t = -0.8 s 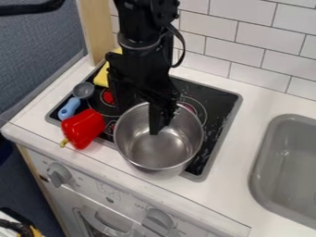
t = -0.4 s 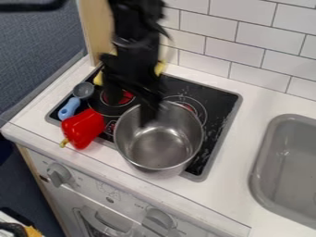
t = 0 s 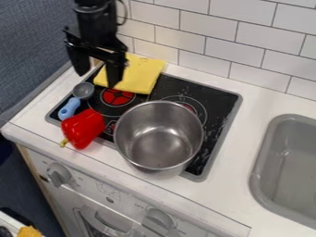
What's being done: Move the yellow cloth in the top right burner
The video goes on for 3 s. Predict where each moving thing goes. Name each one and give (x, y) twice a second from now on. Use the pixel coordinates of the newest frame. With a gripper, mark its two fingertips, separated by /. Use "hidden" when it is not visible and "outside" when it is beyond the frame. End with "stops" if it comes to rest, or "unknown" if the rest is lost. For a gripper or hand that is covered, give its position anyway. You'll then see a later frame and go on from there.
yellow cloth: (131, 72) (134, 71) (136, 70) (172, 82) (209, 94) (219, 96) (219, 96)
black robot gripper: (82, 75)/(112, 87) (98, 73)/(125, 83) (113, 71)/(139, 80) (149, 82)/(176, 93) (185, 94)/(213, 106) (205, 91)/(237, 106) (212, 83)/(247, 98)

